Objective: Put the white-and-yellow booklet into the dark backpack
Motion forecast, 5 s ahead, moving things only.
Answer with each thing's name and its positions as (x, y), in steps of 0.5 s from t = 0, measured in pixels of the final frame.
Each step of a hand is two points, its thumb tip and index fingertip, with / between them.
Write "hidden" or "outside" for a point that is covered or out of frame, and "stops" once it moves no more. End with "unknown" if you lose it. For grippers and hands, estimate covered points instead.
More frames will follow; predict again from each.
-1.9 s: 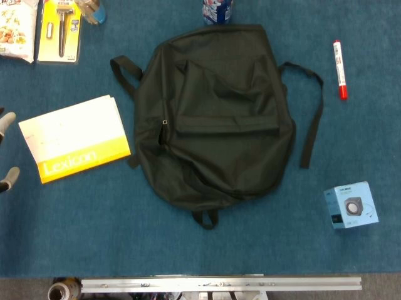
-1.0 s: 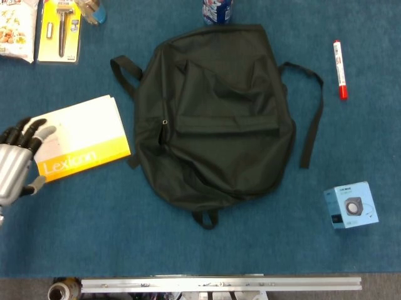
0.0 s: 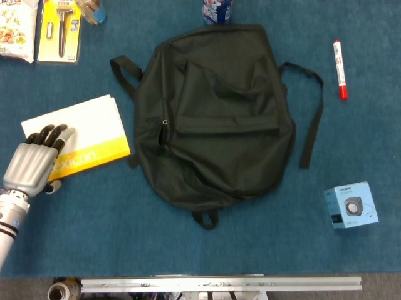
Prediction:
white-and-yellow booklet: (76, 138) (77, 128) (79, 124) (80, 122) (85, 113) (89, 104) (89, 96) (87, 92) (87, 90) (82, 88) (71, 91)
left robot hand: (60, 182)/(73, 130) (52, 166)/(62, 113) (51, 160)/(58, 106) (51, 158)/(60, 107) (57, 146)/(64, 106) (64, 133)/(71, 102) (71, 121)/(76, 100) (67, 116)/(71, 106) (69, 113)/(74, 107) (64, 112)/(69, 106) (47, 117)/(51, 111)

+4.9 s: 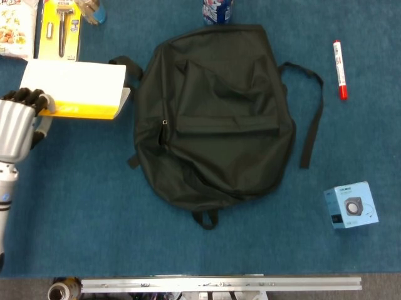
white-and-yellow booklet: (73, 89) (64, 100) (60, 109) (58, 113) (56, 114) (54, 114) (50, 113) (55, 114) (70, 122) (92, 133) (115, 143)
dark backpack: (213, 119) (213, 119) (213, 119) (213, 119) (213, 119) (213, 119) (214, 121) (214, 122) (212, 121) (206, 118) (199, 116)
left robot hand: (49, 116)/(53, 109) (36, 129)/(41, 122) (31, 139)/(36, 132) (29, 143)/(33, 137) (27, 144)/(32, 138) (25, 144)/(30, 138) (22, 143)/(27, 137) (23, 142)/(28, 136) (32, 148)/(38, 142) (50, 155)/(55, 149) (70, 161)/(76, 156)
right robot hand: outside (310, 181)/(291, 136) (280, 188)/(258, 146) (250, 196)/(225, 157) (242, 195)/(216, 156) (240, 179)/(218, 146) (237, 161)/(222, 140) (235, 134)/(225, 119) (230, 105)/(220, 90) (216, 85)/(206, 71) (199, 76)/(190, 62)

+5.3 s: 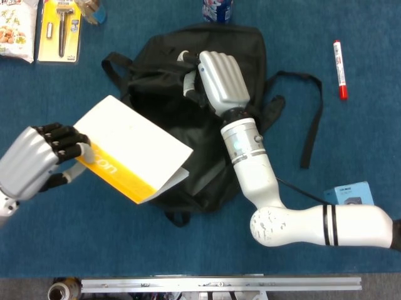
white-and-yellow booklet: (129, 149) (154, 155) (174, 145) (172, 125) (168, 119) (167, 120) (170, 117) (170, 114) (181, 121) (189, 125) (191, 124)
dark backpack: (194, 115) (185, 113) (184, 113) (180, 112) (172, 110) (169, 108) (170, 107) (169, 106) (171, 106) (173, 105) (175, 104)
left robot hand: (83, 164)/(90, 159) (107, 167)/(113, 163) (127, 157)/(133, 152) (131, 140)/(137, 134) (131, 133)/(137, 127) (136, 130)/(142, 125) (140, 127)/(145, 121) (138, 126)/(143, 120) (153, 130)/(159, 124) (162, 131)/(169, 126) (167, 128)/(174, 122)
right robot hand: (190, 74)/(180, 60) (180, 67)/(170, 53) (175, 69)/(165, 54) (174, 64)/(164, 50) (172, 63)/(162, 48) (169, 61)/(159, 47) (170, 61)/(160, 47) (169, 61)/(159, 48) (169, 62)/(159, 48) (168, 65)/(158, 50) (167, 67)/(157, 52)

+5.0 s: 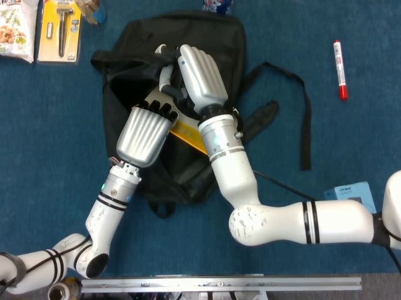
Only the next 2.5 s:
white-and-yellow booklet: (191, 124) (172, 126) (172, 127) (170, 129) stops
dark backpack: (175, 104) (175, 107) (176, 108) (177, 109) stops
left robot hand: (167, 128)/(174, 122) (149, 142)/(162, 112) (128, 151)/(142, 109) (98, 164)/(110, 119) (81, 163)/(89, 116) (71, 155)/(78, 107)
right robot hand: (167, 67)/(157, 52) (172, 66)/(162, 51) (179, 63)/(169, 49) (184, 73)/(174, 60) (181, 131)/(169, 61) (229, 99)/(216, 52)

